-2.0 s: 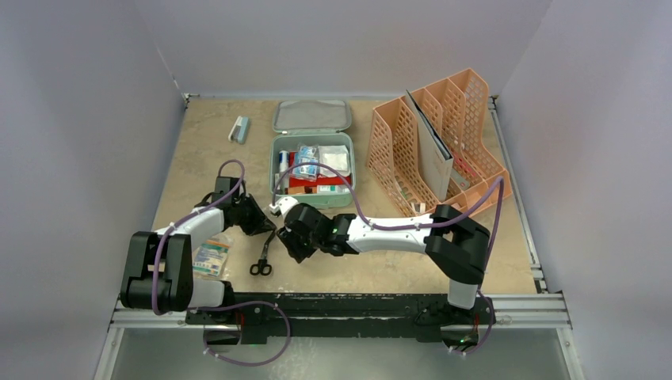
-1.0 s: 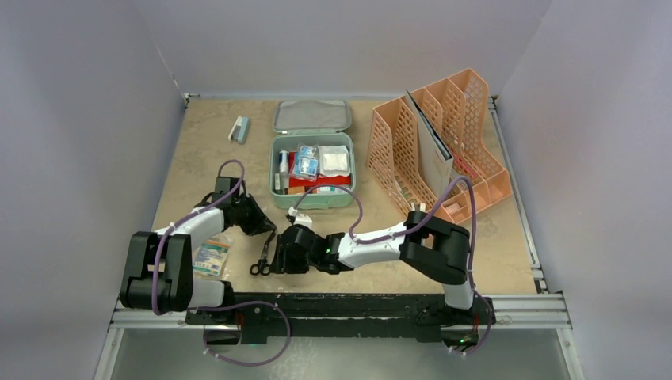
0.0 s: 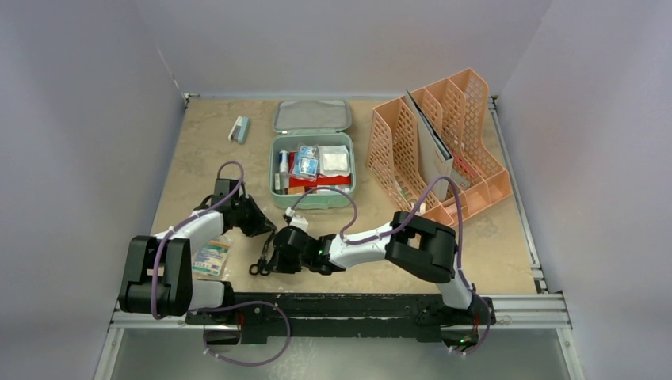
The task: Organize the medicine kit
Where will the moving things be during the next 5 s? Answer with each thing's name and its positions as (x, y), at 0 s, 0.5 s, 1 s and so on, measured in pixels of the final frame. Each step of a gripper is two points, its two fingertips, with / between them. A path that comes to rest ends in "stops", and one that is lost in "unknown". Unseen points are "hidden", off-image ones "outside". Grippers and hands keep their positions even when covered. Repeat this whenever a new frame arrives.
black-handled scissors: (262, 256) (265, 254) (263, 249) (295, 200) (308, 190) (320, 180) (331, 171) (331, 172) (331, 173) hidden (335, 182)
robot's left gripper: (274, 228)/(275, 227) (268, 214)/(272, 211) (260, 183)/(278, 174) (263, 183)/(278, 178) (262, 200)/(277, 197) (249, 197)/(267, 196) (242, 196)/(261, 195) (230, 199)/(253, 196) (222, 200)/(246, 196) (219, 202)/(244, 197) (216, 202)/(241, 196)
robot's right gripper: (268, 268)/(270, 268) (272, 266)/(272, 266) (274, 256)/(274, 256) (309, 204)/(309, 203) (329, 176)/(329, 176) (339, 164)/(339, 164) (340, 167)/(340, 167) (342, 164)/(342, 164) (337, 167)/(337, 166) (338, 171)/(337, 170) (334, 182)/(335, 177)

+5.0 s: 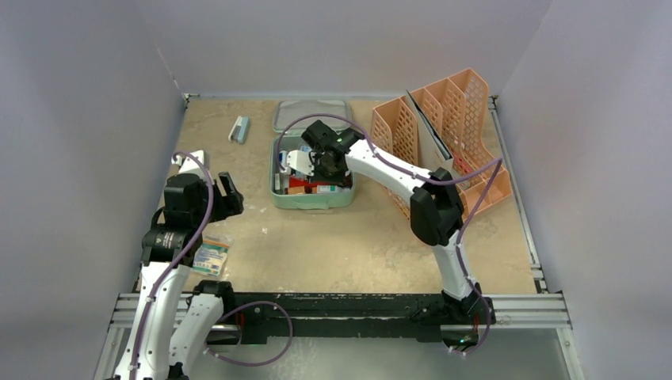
robot's left gripper: (216, 202)/(241, 196) (220, 220)/(242, 206) (202, 240)/(217, 221) (206, 249)/(219, 231) (220, 242)/(231, 227) (227, 240)/(232, 231) (235, 237)/(238, 232) (228, 236)/(236, 224) (202, 258)/(211, 238) (216, 256)/(218, 251) (226, 243)/(227, 241)
robot's right gripper: (334, 182)/(334, 176) (319, 186)/(323, 170) (304, 198)/(313, 169) (302, 190)/(317, 166) (306, 180)/(323, 155) stops

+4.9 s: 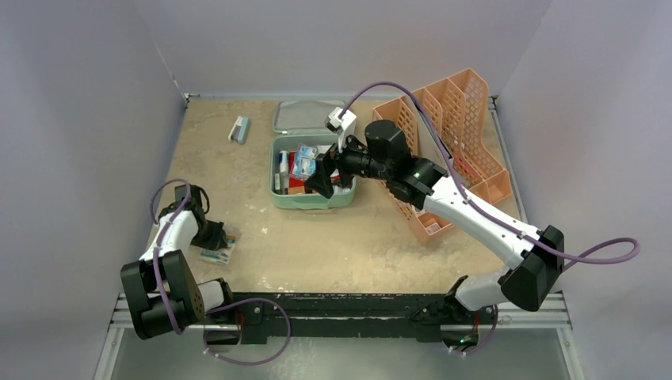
clear packet of bandages: (219, 247) (228, 240) (232, 237) (234, 237) (232, 223) (242, 195) (251, 191) (258, 189) (285, 169) (299, 160) (300, 161)
robot's left gripper: (224, 245)/(225, 244) (236, 231)/(236, 229) (218, 238)/(226, 226) (227, 249)/(232, 241) (227, 242)/(229, 239) (236, 201)/(239, 198) (252, 193)/(256, 191) (255, 191)/(258, 189) (250, 197)/(261, 192) (247, 194)/(264, 190) (243, 196)/(266, 191)
robot's right gripper: (305, 182)/(324, 159) (306, 180)/(325, 158) (306, 177)/(329, 158) (306, 177)/(328, 158) (305, 177)/(327, 159) (291, 180)/(306, 174) (265, 179)/(278, 176) (263, 181)/(267, 181) (278, 174)/(278, 174) (303, 149)/(303, 149) (293, 151)/(293, 151)

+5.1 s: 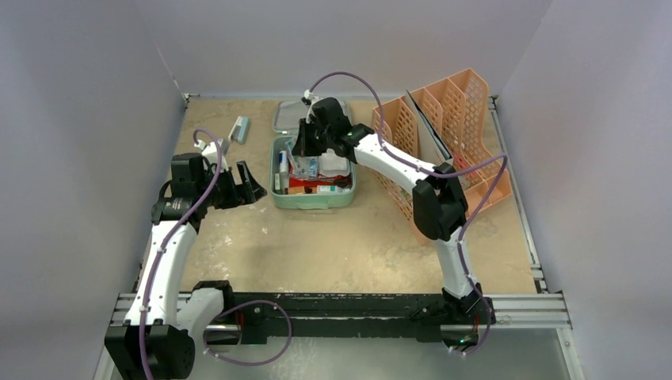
black-handled scissors: (336, 182) (336, 182) (336, 182) (336, 182) (336, 182) (336, 182) (336, 182) (336, 182) (334, 182) (327, 185) (323, 200)
clear packet of bandages: (299, 162) (302, 163) (302, 170) (302, 172) (302, 173) (301, 173) (301, 173) (301, 173) (299, 175) (291, 181) (287, 199)
mint green medicine case with hinged lid: (313, 155) (313, 155) (313, 155) (313, 155) (313, 155) (313, 155) (313, 155) (313, 155) (309, 157) (298, 162) (292, 178)
robot's left gripper: (243, 195)/(265, 191) (243, 196)/(266, 192) (242, 197)/(266, 193) (239, 198)/(265, 193) (240, 203)/(263, 194) (249, 174)/(262, 168) (261, 168)/(272, 162) (269, 172)/(275, 169) (270, 173)/(272, 172) (261, 186)/(263, 185) (256, 206)/(258, 205)
robot's right gripper: (294, 152)/(294, 152) (313, 150)/(316, 150) (319, 143)/(325, 142) (296, 156)/(300, 155) (302, 167)/(306, 166) (299, 154)/(312, 150) (309, 144)/(336, 132) (323, 147)/(352, 135) stops

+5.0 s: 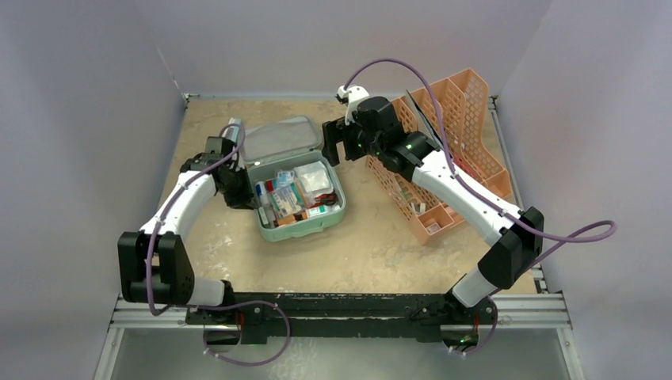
robot's left gripper: (256, 206)/(258, 206) (253, 209)/(266, 203) (229, 173)/(242, 158) (237, 171)/(248, 153) (242, 167)/(250, 150) (243, 166)/(251, 149) (247, 156)/(253, 142) (247, 157)/(253, 141) (252, 162)/(255, 146) (253, 145)/(254, 133) (253, 139)/(254, 127)
robot's right gripper: (324, 151)/(350, 139) (323, 154)/(346, 144) (308, 180)/(319, 173) (301, 193)/(312, 186) (297, 192)/(308, 185) (304, 218)/(314, 211) (303, 231)/(311, 223) stops

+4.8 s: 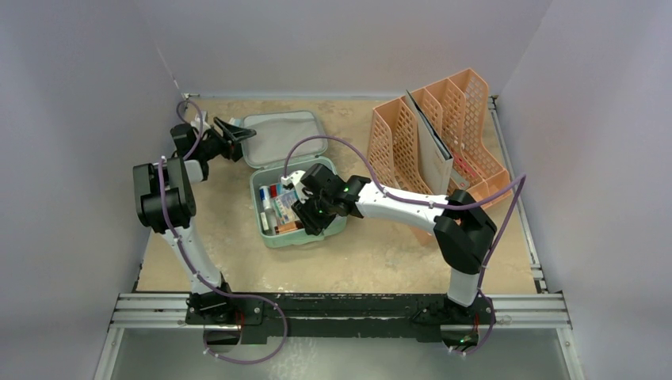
mint green medicine case with hinged lid: (292, 180) (291, 169) (290, 164) (290, 165) (291, 167) (292, 176) (300, 201) stops
robot's left gripper: (254, 143)/(255, 131) (252, 133)/(253, 122) (249, 124)/(250, 114) (246, 117)/(248, 108) (246, 117)/(248, 109) (244, 122)/(248, 115) (253, 144)/(257, 137) (257, 174)/(267, 163) (248, 189)/(260, 180) (250, 185)/(260, 177) (251, 171)/(260, 163)
robot's right gripper: (307, 232)/(314, 224) (308, 232)/(315, 224) (308, 233)/(317, 223) (299, 223)/(311, 209) (298, 200)/(314, 182) (304, 189)/(323, 170) (305, 181)/(326, 163) (309, 190)/(331, 173) (321, 204)/(340, 192) (332, 213)/(354, 208) (319, 217)/(337, 222)

